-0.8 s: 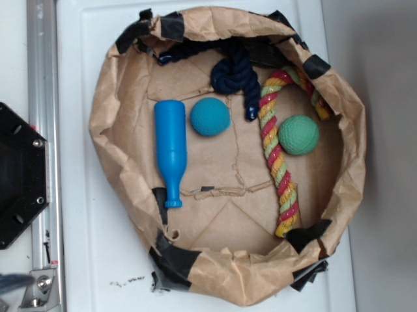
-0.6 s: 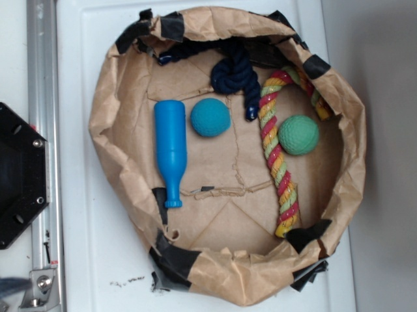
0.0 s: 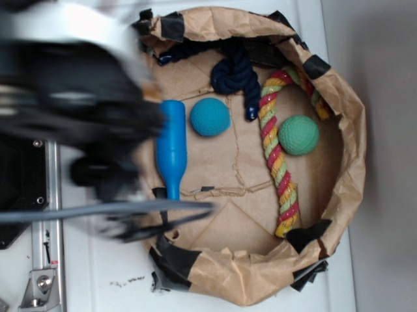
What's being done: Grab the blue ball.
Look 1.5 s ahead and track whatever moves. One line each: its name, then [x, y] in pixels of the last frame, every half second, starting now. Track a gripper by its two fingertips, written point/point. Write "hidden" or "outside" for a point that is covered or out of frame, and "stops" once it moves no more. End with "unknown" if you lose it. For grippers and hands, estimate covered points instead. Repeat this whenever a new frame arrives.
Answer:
robot's right gripper: [122, 118]/[136, 194] [212, 117]/[222, 177] [204, 86]/[213, 139] [211, 86]/[216, 127]

